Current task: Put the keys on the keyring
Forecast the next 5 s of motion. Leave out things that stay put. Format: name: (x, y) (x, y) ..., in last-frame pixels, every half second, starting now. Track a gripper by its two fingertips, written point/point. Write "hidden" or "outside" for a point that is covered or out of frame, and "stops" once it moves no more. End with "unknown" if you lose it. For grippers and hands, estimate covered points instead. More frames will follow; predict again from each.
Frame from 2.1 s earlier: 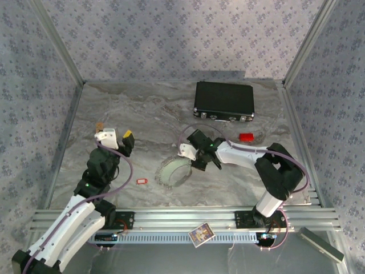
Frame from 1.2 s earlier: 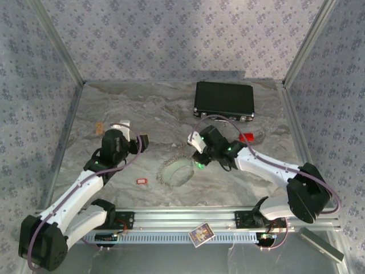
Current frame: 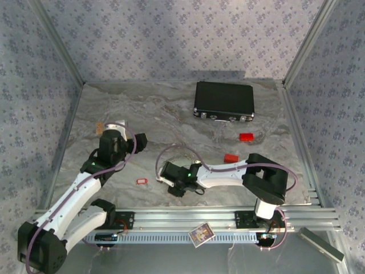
robot's right gripper: (173, 190)/(176, 184) (171, 189)/(173, 183) (172, 187)/(175, 182) (172, 183)/(175, 179) (165, 186)/(169, 182) (165, 186)/(170, 182) (165, 186)/(170, 182) (168, 183)/(173, 180) (171, 181)/(175, 178) (169, 178)/(174, 175) (175, 181)/(179, 179)

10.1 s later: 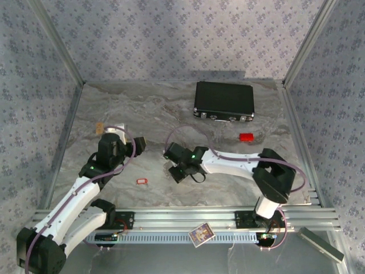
robot's left gripper: (127, 140)/(142, 138) (135, 132)/(146, 135) (162, 143)/(168, 150) (172, 150)/(175, 157) (177, 157)/(179, 164) (180, 160)/(181, 166) (183, 164)/(184, 170) (184, 165)/(184, 169) (184, 167)/(184, 167) stops
robot's right gripper: (177, 173)/(177, 172) (181, 155)/(181, 155) (183, 158)/(184, 158) (185, 166)/(185, 166) (188, 171)/(188, 171) (188, 170)/(188, 170) (186, 168)/(186, 168) (185, 168)/(185, 168) (185, 170)/(186, 164) (193, 170)/(198, 161) (186, 173)/(190, 165)

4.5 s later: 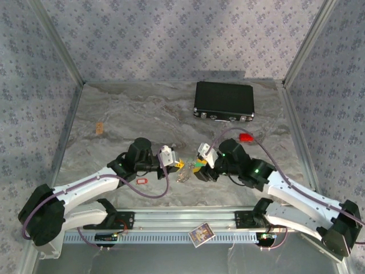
key with green tag: (197, 164) (196, 164) (195, 163) (195, 163) hidden hidden hidden hidden hidden (188, 158) hidden
robot's left gripper: (183, 164)/(183, 164) (183, 164)/(183, 164) (183, 164)/(183, 164) (183, 164)/(183, 164) (183, 164)/(183, 164) (183, 164)/(183, 164) (183, 164)/(183, 164) (185, 161)/(185, 163) (180, 165)/(182, 172) stops
robot's right gripper: (193, 170)/(198, 161) (186, 173)/(190, 165) (187, 182)/(189, 172) (193, 169)/(197, 161) (185, 169)/(188, 164) (187, 169)/(187, 168) (188, 172)/(188, 172) (191, 174)/(191, 174) (191, 174)/(191, 174) (189, 173)/(189, 173) (188, 172)/(188, 172)

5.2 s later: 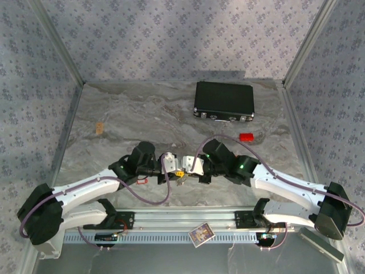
robot's right gripper: (187, 171)/(187, 171) (185, 170)/(185, 170) (191, 167)/(194, 161) (186, 161)/(189, 160) (183, 162)/(186, 164) (180, 164)/(182, 165) (180, 166)/(181, 166) (180, 167)/(182, 168) (179, 166)/(180, 166) (184, 166)/(187, 166) (189, 173)/(190, 166)

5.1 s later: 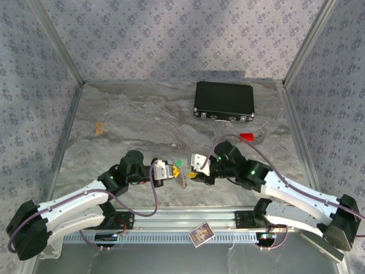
large metal keyring plate with small rings: (181, 176) (181, 175) (183, 172) (183, 171) (181, 172) (181, 171) (179, 170) (176, 159) (173, 152) stops
key with green tag: (179, 163) (179, 164) (178, 163) (177, 164) (178, 165) (177, 165) (176, 164) (168, 162) (166, 165) (169, 167) (171, 167)
robot's left gripper: (179, 171)/(179, 172) (179, 171)/(179, 171) (179, 167)/(179, 168) (175, 159)/(177, 167) (177, 161)/(178, 166) (178, 163)/(178, 165) (176, 163)/(176, 163) (175, 150)/(175, 150) (170, 135)/(170, 135) (169, 143)/(169, 143) (170, 142)/(170, 141)
robot's right gripper: (188, 174)/(189, 168) (183, 172)/(184, 166) (182, 167)/(182, 167) (183, 162)/(183, 162) (181, 164)/(181, 164) (179, 165)/(179, 165) (190, 159)/(191, 154) (180, 172)/(180, 169) (174, 162)/(176, 159) (178, 157)/(182, 151) (175, 155)/(179, 156)

